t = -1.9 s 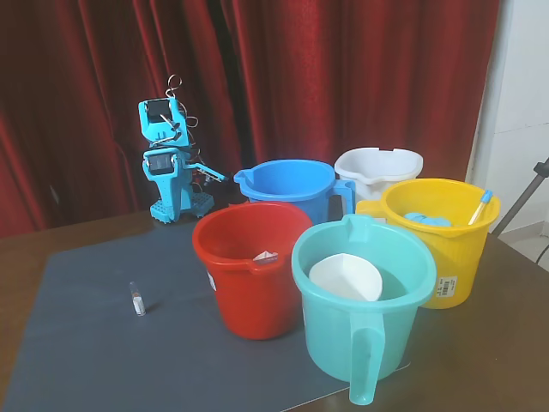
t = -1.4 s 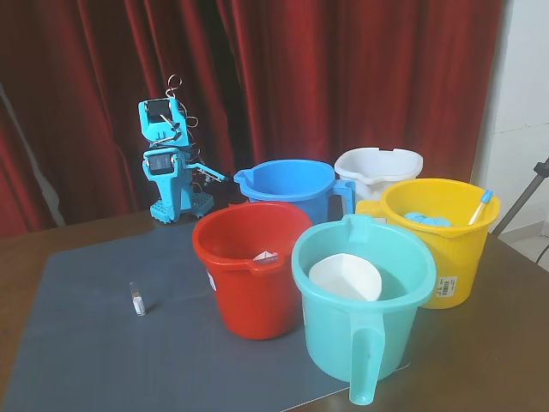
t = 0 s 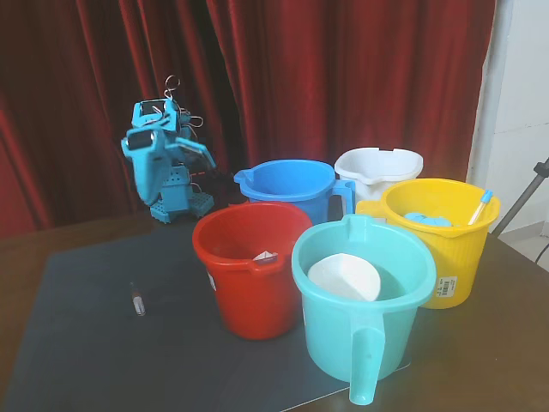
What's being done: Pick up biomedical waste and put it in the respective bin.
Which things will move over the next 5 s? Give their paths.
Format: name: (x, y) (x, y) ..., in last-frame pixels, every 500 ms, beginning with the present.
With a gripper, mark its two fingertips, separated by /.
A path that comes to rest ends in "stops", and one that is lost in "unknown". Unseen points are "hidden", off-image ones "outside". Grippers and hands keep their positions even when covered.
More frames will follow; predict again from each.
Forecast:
gripper: (150, 202)/(150, 202) (123, 158)/(123, 158) (134, 236)/(134, 236) (130, 262)/(130, 262) (110, 284)/(103, 290) (122, 266)/(115, 275) (130, 267)/(125, 275) (132, 288)/(130, 294) (121, 291)/(118, 297) (128, 288)/(126, 294) (112, 275)/(108, 280)

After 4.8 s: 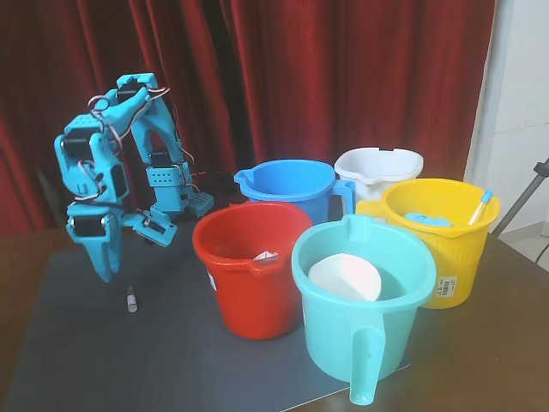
gripper: (115, 275)/(110, 282) (131, 285)/(135, 288) (134, 294)/(144, 294) (99, 265)/(111, 265) (99, 273)/(113, 271) (95, 272)/(109, 271) (100, 290)/(124, 288) (100, 293)/(143, 287) (98, 304)/(142, 298) (97, 308)/(133, 302) (106, 312)/(140, 307)

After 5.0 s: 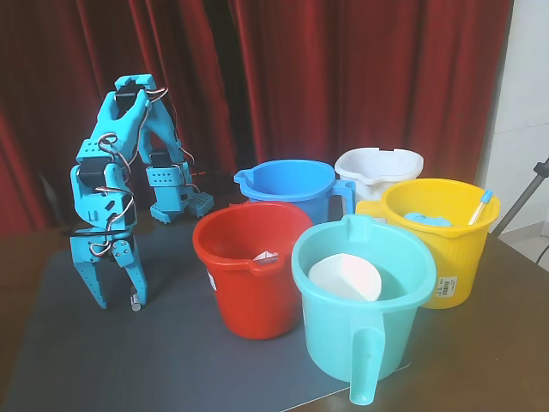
small glass ampoule with white label: (135, 299) (135, 299) (129, 300) (119, 300) (115, 299) (118, 289) (144, 246) (204, 186) (256, 142) (280, 137) (282, 152)
gripper: (106, 312)/(140, 307) (106, 310)/(138, 307) (107, 313)/(137, 310) (106, 312)/(120, 311) (108, 311)/(113, 311) (106, 306)/(111, 306) (143, 257)/(147, 257) (198, 196)/(202, 195) (254, 152)/(258, 149) (293, 153)/(297, 151) (289, 158)/(293, 155)

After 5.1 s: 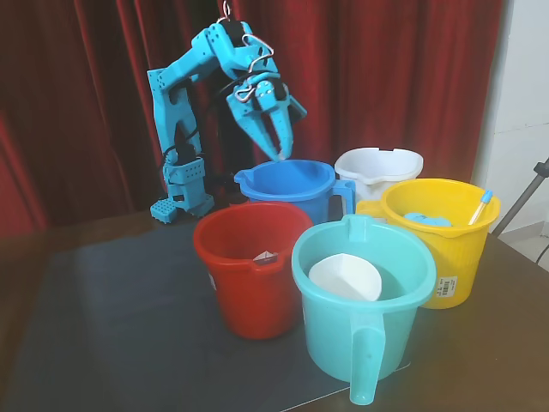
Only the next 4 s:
small glass ampoule with white label: (282, 154) (277, 172) hidden hidden hidden hidden hidden hidden hidden
gripper: (281, 161)/(285, 160) (275, 179)/(279, 178) (284, 177)/(307, 167) (226, 135)/(230, 130) (179, 171)/(179, 171) (179, 209)/(179, 209) (171, 216)/(171, 216) stops

